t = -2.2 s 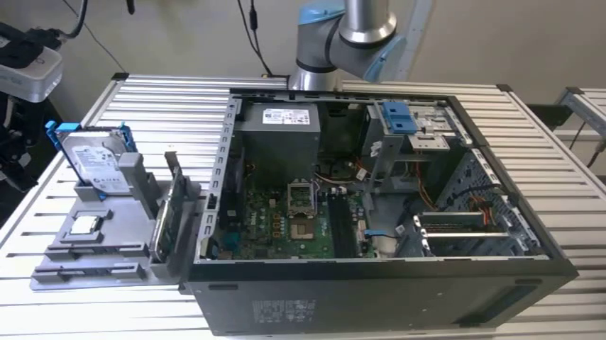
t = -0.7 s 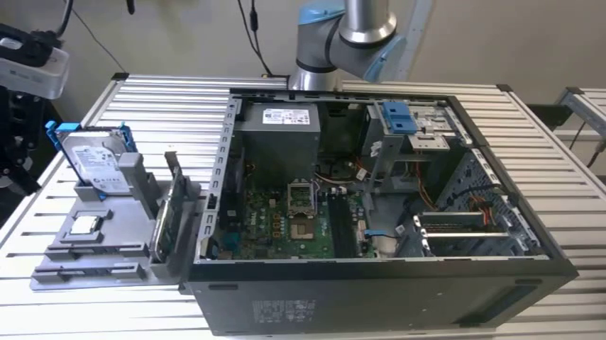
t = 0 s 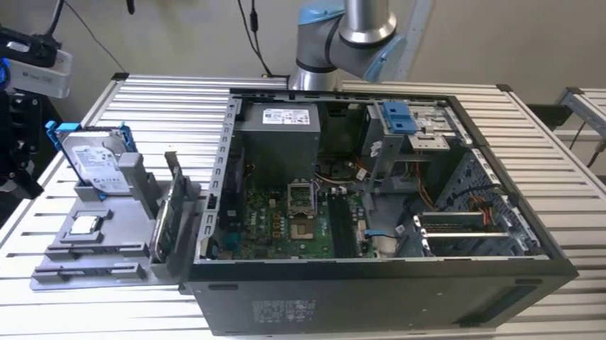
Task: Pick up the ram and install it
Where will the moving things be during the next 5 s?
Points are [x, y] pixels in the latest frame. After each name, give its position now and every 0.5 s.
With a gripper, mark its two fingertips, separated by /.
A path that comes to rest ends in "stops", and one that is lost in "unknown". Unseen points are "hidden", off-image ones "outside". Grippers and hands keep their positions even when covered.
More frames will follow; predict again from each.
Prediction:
gripper: [34, 196]/[34, 197] [37, 200]/[36, 200] [38, 202]/[38, 203] [41, 202]/[41, 203] [43, 201]/[43, 202] [43, 202]/[43, 202] [43, 202]/[43, 202] [45, 198]/[41, 206] [48, 191]/[37, 212] [50, 191]/[38, 215] [54, 196]/[42, 220]

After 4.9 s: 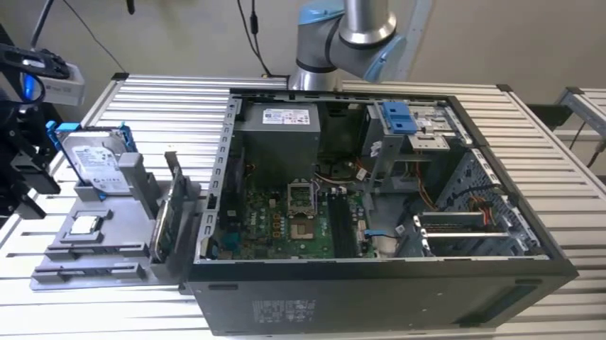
gripper: [53, 195]/[41, 219] [56, 199]/[45, 223] [59, 203]/[47, 226] [60, 204]/[49, 228] [62, 207]/[51, 230] [64, 209]/[53, 232] [66, 212]/[56, 234] [69, 215]/[58, 238] [73, 219]/[62, 242] [75, 223]/[64, 245] [78, 226]/[67, 249]

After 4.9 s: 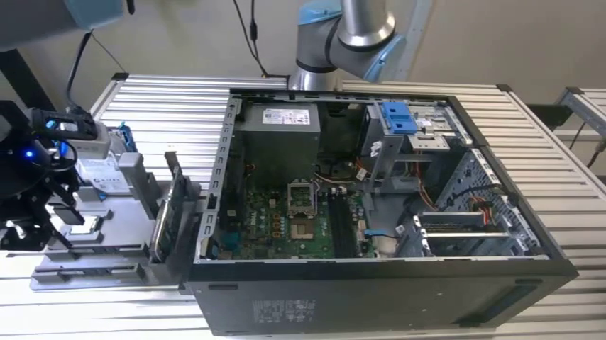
gripper: [77, 226]/[66, 248] [80, 230]/[69, 252] [81, 235]/[70, 257] [82, 239]/[72, 261] [83, 243]/[72, 265] [82, 246]/[72, 268] [82, 246]/[72, 268] [85, 248]/[75, 270] [86, 251]/[77, 273] [88, 254]/[79, 275] [88, 257]/[79, 279]

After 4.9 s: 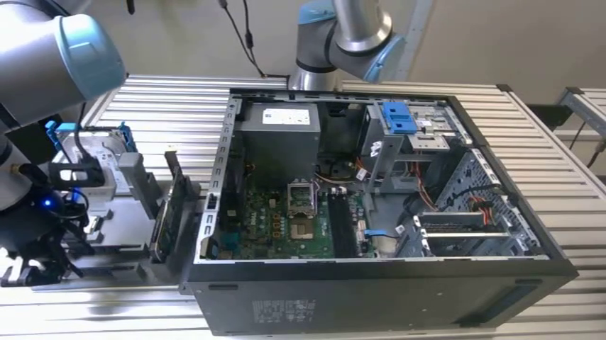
gripper: [88, 256]/[79, 278] [89, 260]/[80, 281] [89, 262]/[80, 283] [89, 262]/[80, 283] [89, 263]/[80, 284] [90, 263]/[81, 284] [88, 267]/[83, 280] [86, 272]/[85, 275] stops

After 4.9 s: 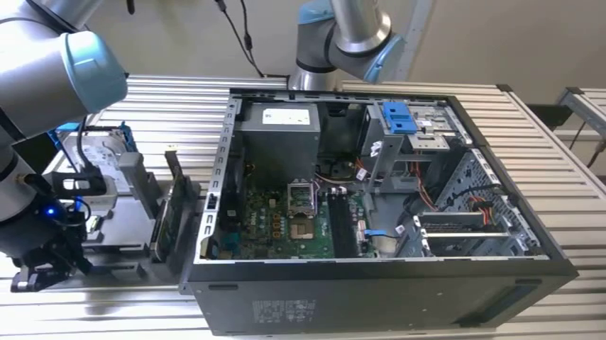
green RAM stick: [87, 271] [85, 269] [84, 268] [82, 266] [81, 265] [79, 262] [77, 260] [75, 257] [73, 254] stops
gripper: [86, 272]/[85, 275] [84, 270]/[83, 273] [82, 269]/[81, 271] [81, 267]/[80, 270] [80, 266]/[78, 268] [77, 263]/[76, 266] [75, 261]/[74, 264] [73, 258]/[71, 261] [71, 256]/[69, 259] [69, 254]/[67, 257] [67, 253]/[66, 255]

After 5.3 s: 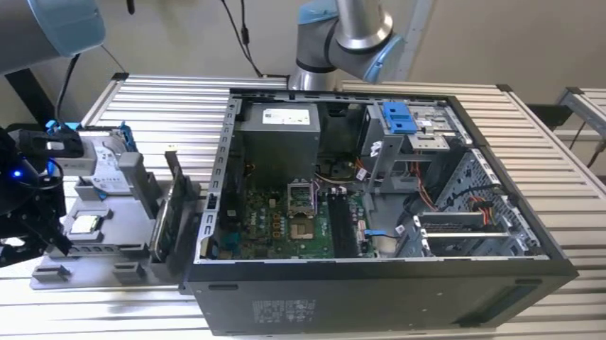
green RAM stick: [70, 250] [68, 248] [67, 246] [65, 244] [63, 241] [60, 239] [58, 236] [56, 234] [55, 231] [53, 228] [51, 225]
gripper: [66, 251]/[64, 254] [64, 249]/[62, 252] [61, 247]/[60, 250] [59, 244]/[58, 247] [57, 242]/[55, 245] [55, 240]/[53, 243] [53, 238]/[51, 241] [51, 236]/[49, 239] [48, 233]/[47, 236] [45, 230]/[44, 233] [42, 227]/[40, 230]

